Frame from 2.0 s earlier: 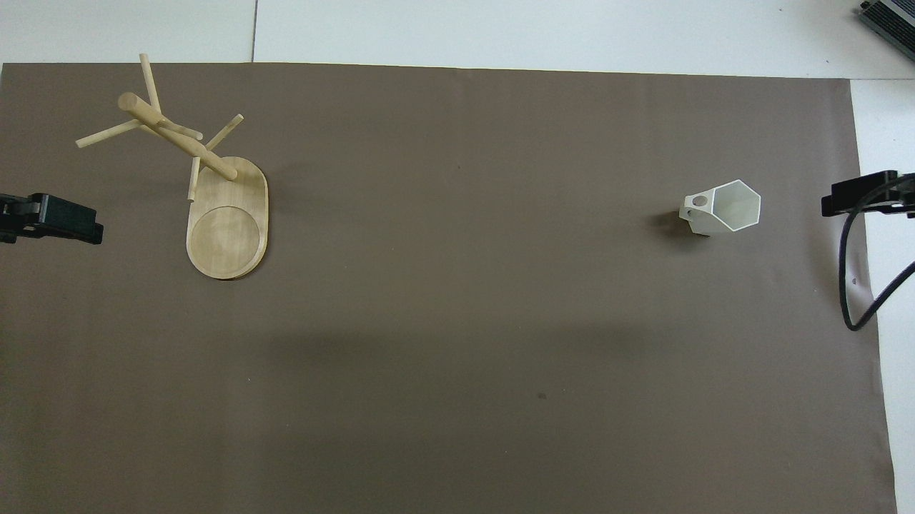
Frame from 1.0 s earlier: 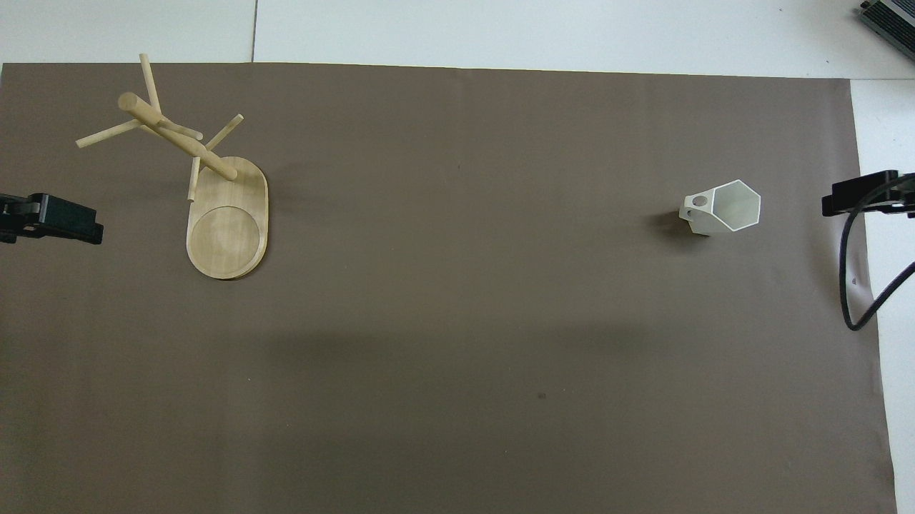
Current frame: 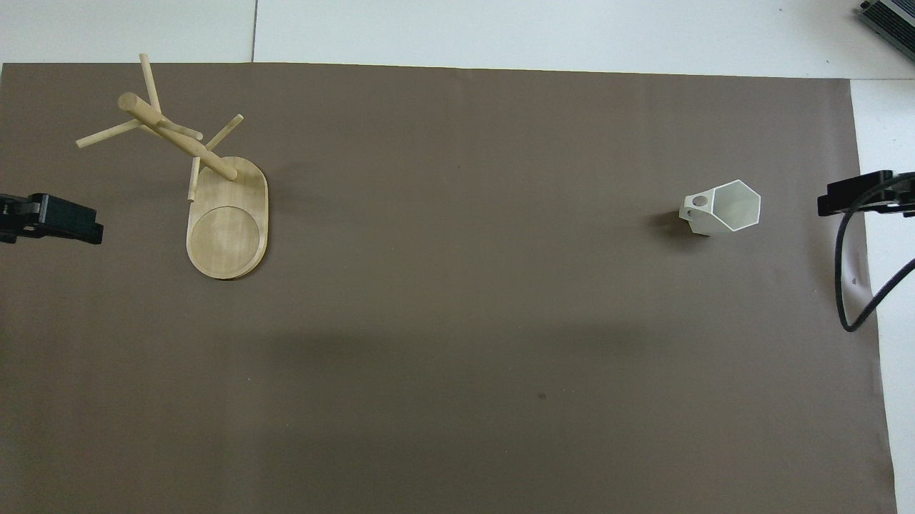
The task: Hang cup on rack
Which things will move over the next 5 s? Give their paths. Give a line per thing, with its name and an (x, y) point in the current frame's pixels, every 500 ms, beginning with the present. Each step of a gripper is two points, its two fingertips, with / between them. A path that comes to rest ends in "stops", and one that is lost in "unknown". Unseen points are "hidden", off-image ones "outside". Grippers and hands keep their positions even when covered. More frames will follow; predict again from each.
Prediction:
robot's right gripper: (905, 207)/(826, 206) (901, 207)/(821, 207) (895, 210)/(817, 210) (881, 218)/(807, 221) (859, 195)/(795, 210) (795, 184)/(742, 192) (784, 190)/(733, 197) (775, 199)/(726, 204) (775, 203)/(726, 204) (773, 204)/(727, 204) (755, 205)/(736, 205)

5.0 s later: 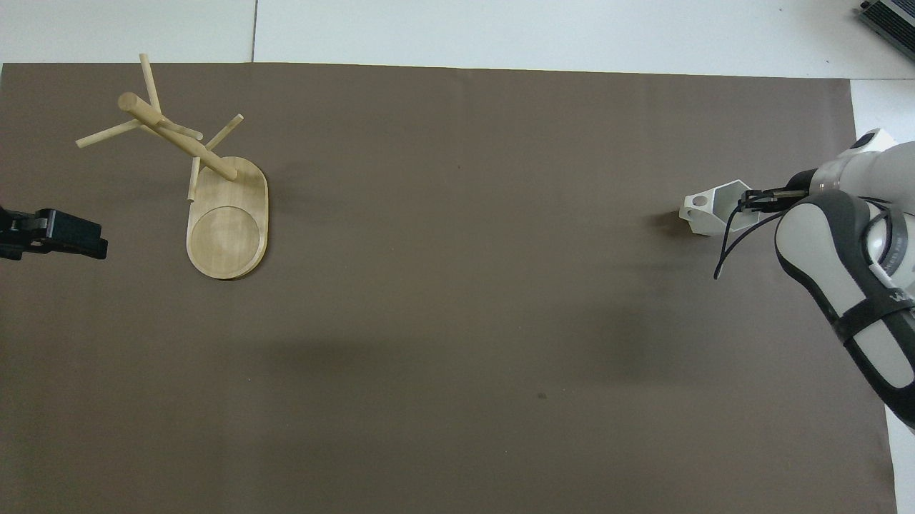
white hexagonal cup: (722, 208) (721, 210) (721, 210) (683, 188) (556, 150) (403, 152) (315, 197) (299, 217) stops
robot's left gripper: (99, 250)/(18, 251) (99, 250)/(18, 259) (120, 258)/(47, 301) (119, 240)/(75, 312) (159, 209)/(146, 289) (208, 184)/(211, 265) (227, 169)/(235, 246) (241, 171)/(248, 246) (265, 179)/(268, 255) (273, 182)/(275, 257) (287, 186)/(289, 258)
robot's right gripper: (754, 205)/(737, 205) (748, 205)/(743, 205) (747, 205)/(744, 205) (731, 193)/(728, 193) (593, 148)/(591, 147) (433, 150)/(431, 149) (351, 202)/(349, 201) (342, 216)/(339, 215) stops

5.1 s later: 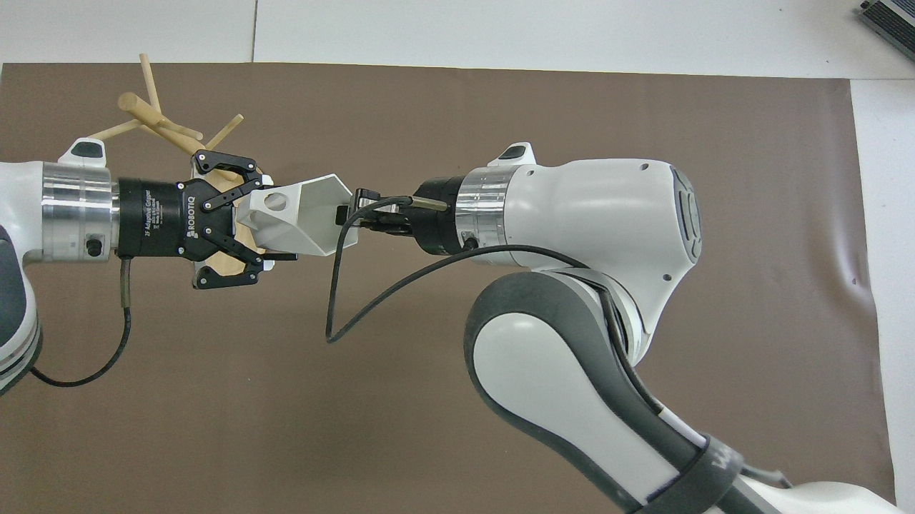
white hexagonal cup: (299, 217) (294, 215) (284, 214) (293, 230) (287, 211) (266, 191) (250, 173) (244, 161) (235, 155) (230, 151) (227, 150)
robot's left gripper: (291, 191)/(293, 255) (287, 194)/(289, 250) (276, 192)/(279, 248) (278, 220)/(280, 273) (271, 211)/(287, 255) (243, 194)/(270, 229) (234, 184)/(265, 215) (223, 174)/(258, 198) (219, 171)/(255, 193) (215, 169)/(252, 189) (212, 168)/(249, 186)
robot's right gripper: (343, 217)/(340, 216) (343, 218)/(338, 216) (371, 218)/(329, 205) (450, 194)/(400, 172) (669, 168)/(612, 155) (800, 164)/(741, 146) (865, 178)/(795, 165) (884, 213)/(809, 199) (888, 219)/(811, 206) outside/(841, 206) (908, 210)/(830, 206)

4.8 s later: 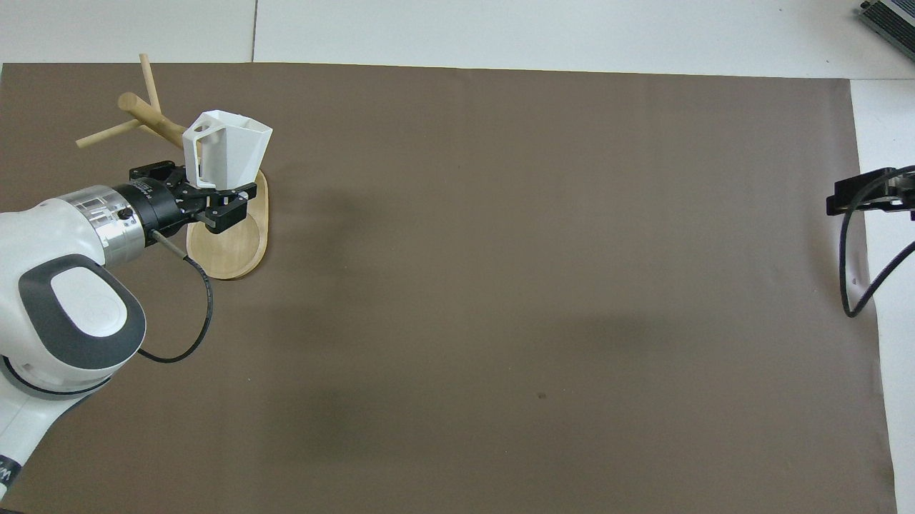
white hexagonal cup: (227, 150) (226, 150) (218, 148) (216, 148) (210, 147) stops
robot's left gripper: (213, 168)/(250, 187) (211, 168)/(248, 186) (204, 168)/(242, 184) (201, 166)/(239, 182) (197, 167)/(236, 181) (197, 168)/(236, 182) (175, 166)/(226, 183) (150, 166)/(202, 188) (116, 172)/(168, 208) (81, 163)/(123, 221) (49, 152)/(68, 229)

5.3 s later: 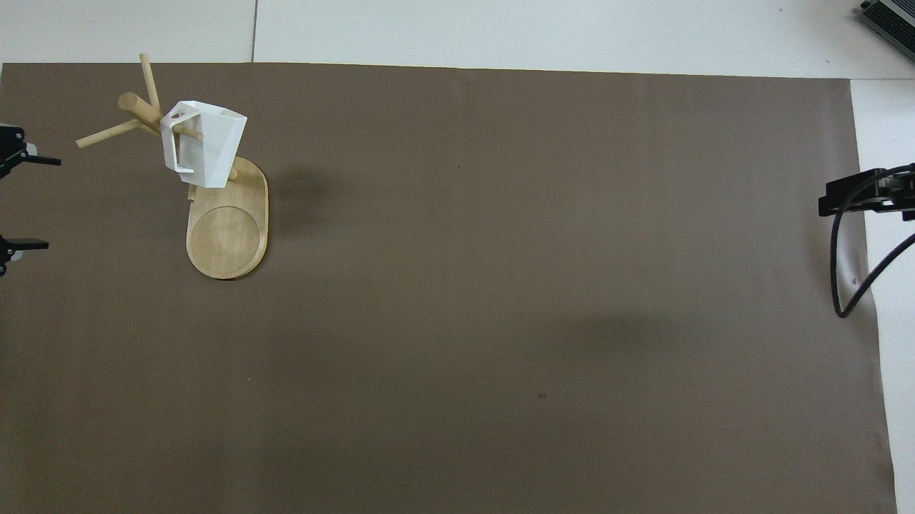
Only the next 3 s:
robot's left gripper: (49, 164)/(36, 240) (67, 195)/(9, 244) (65, 238)/outside (74, 250)/outside (85, 259)/outside (75, 241)/outside (102, 245)/(19, 244)

